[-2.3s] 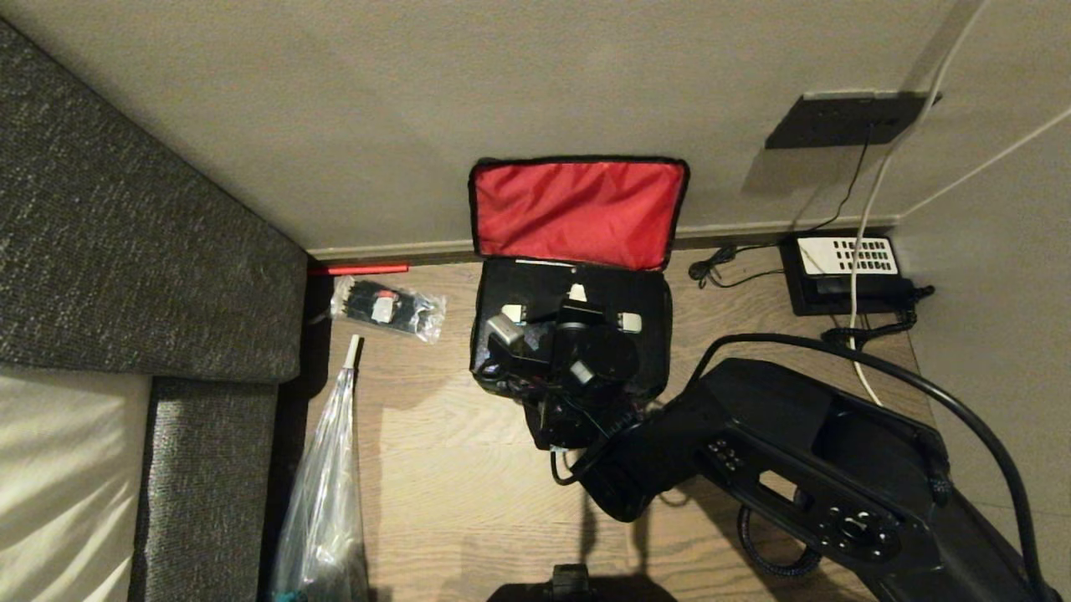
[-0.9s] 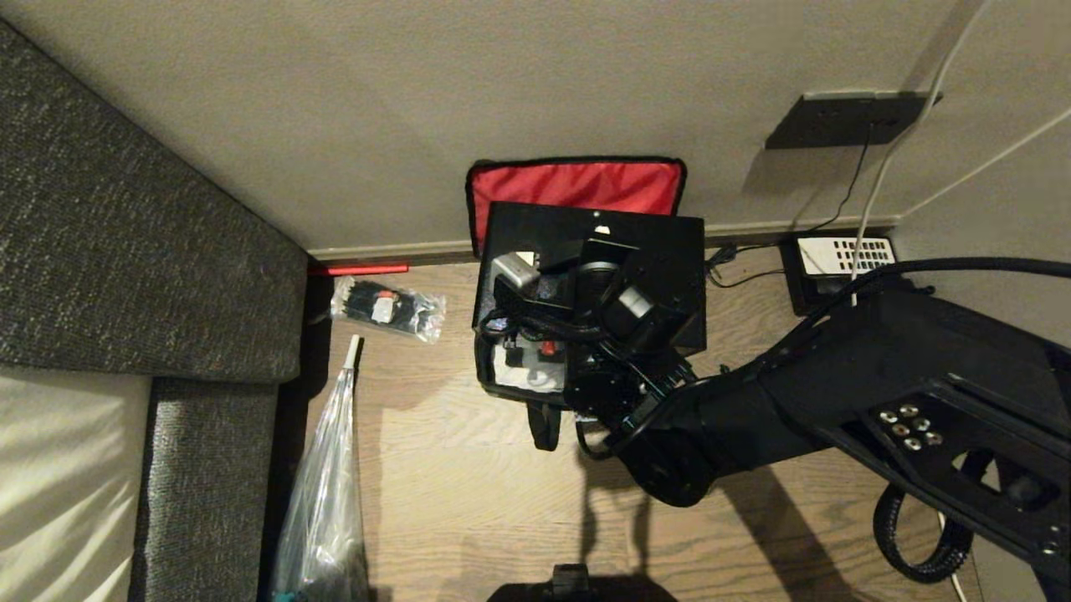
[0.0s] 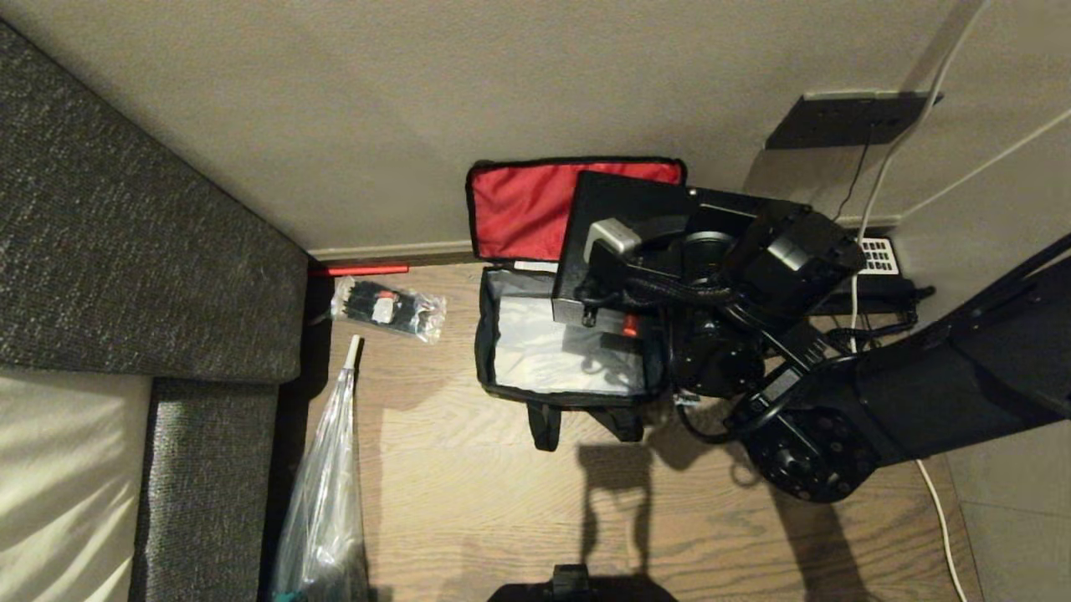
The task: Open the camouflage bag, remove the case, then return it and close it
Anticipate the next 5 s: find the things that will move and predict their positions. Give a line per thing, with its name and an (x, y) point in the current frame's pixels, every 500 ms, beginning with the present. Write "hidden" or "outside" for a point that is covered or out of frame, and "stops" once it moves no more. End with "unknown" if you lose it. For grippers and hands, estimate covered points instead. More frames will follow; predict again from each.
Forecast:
black case with handle: (668, 268) (737, 268) (775, 268) (790, 279) (805, 289) (798, 309) (790, 321) (782, 332) (774, 343) stops
robot's right gripper: (706, 205) (791, 208) (857, 211) (905, 222) (919, 242) (882, 269) (837, 290) (811, 309) (809, 319) (816, 325) (841, 330)

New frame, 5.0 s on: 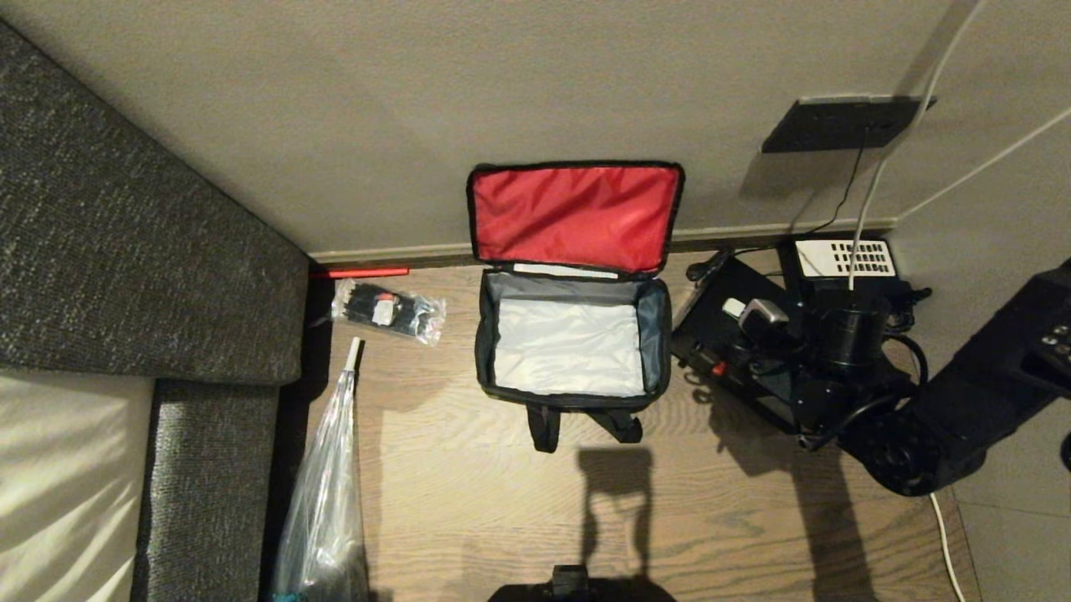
robot's right gripper: (841, 330) (924, 337) outside outside stops

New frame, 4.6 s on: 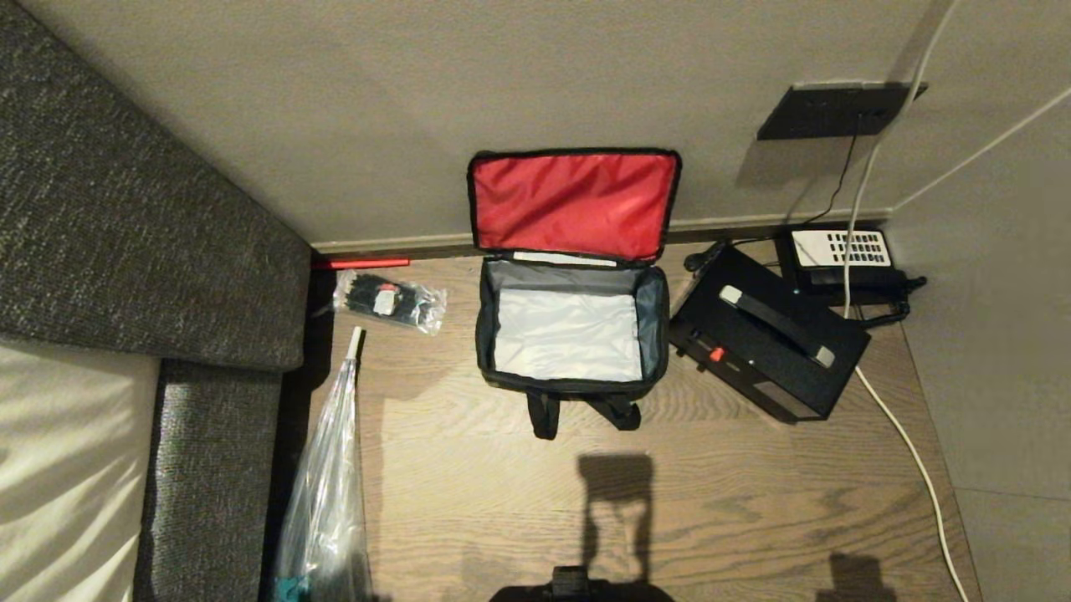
robot's right gripper: outside outside outside outside (881, 345) (848, 335) (847, 319) (809, 318) (793, 304) stops

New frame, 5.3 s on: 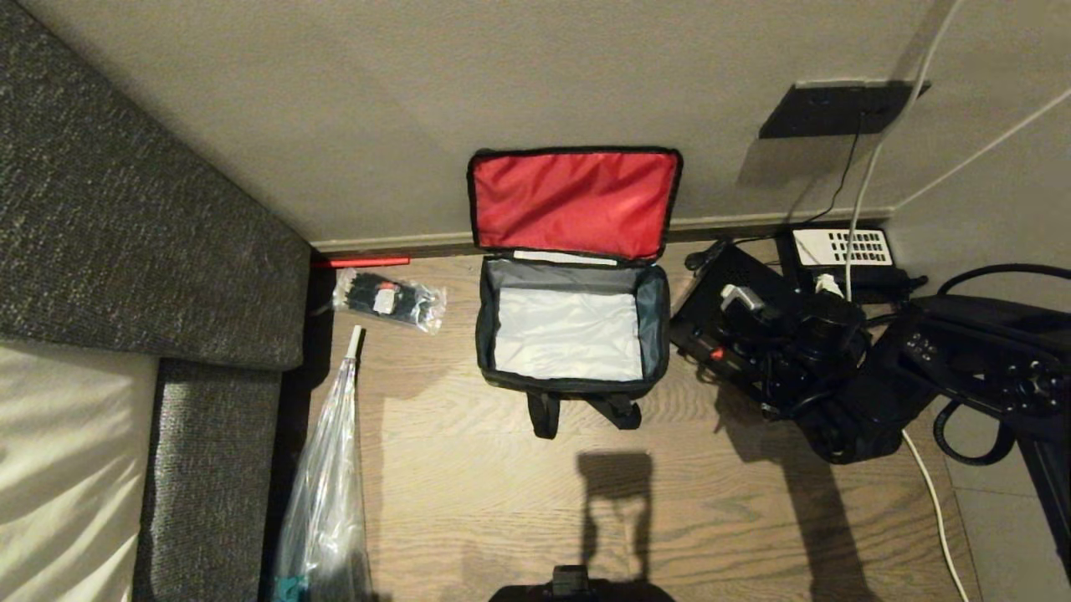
black case with handle: (770, 331) (770, 331) (770, 331) (770, 331) (774, 329) (785, 319) (799, 301) (806, 289) (785, 283) (743, 283) (701, 258)
robot's right gripper: (804, 306) (802, 300) (805, 309) (804, 313) (813, 302) (839, 282) (863, 256) (884, 227) (861, 219) (807, 215) (751, 189)

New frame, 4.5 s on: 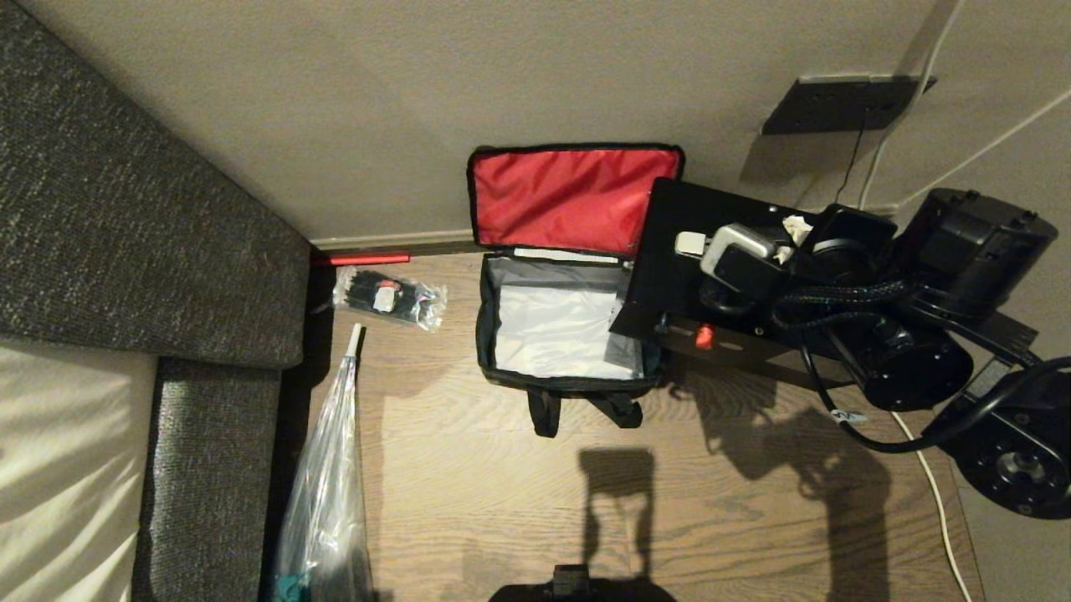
black case with handle: (746, 284) (704, 259) (658, 266) (615, 270) (586, 281) (567, 297) (569, 306) (569, 305) (569, 305) (573, 303) (577, 308)
robot's right gripper: (810, 216) (756, 189) (698, 199) (637, 200) (597, 212) (581, 237) (582, 252) (583, 254) (578, 247) (584, 249) (591, 255)

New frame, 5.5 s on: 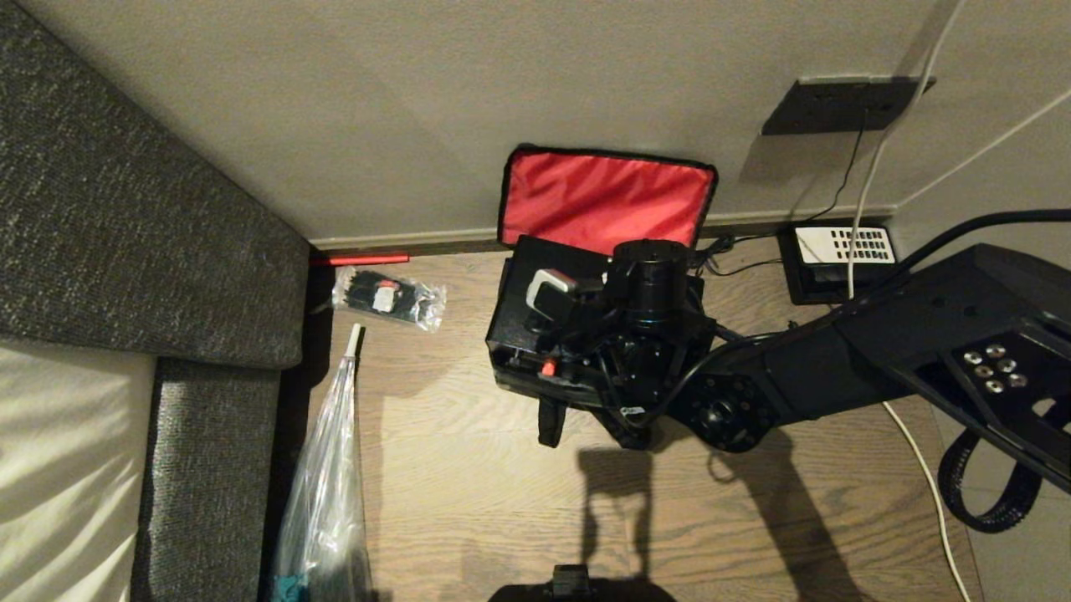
black case with handle: (584, 321) (579, 334) (582, 340) (585, 346) stops
camouflage bag with red-lined lid: (597, 283) (596, 290) (600, 298) (602, 304) stops
robot's right gripper: (597, 273) (586, 292) (587, 311) (591, 311) (607, 319) (715, 326) (1024, 430) outside stops

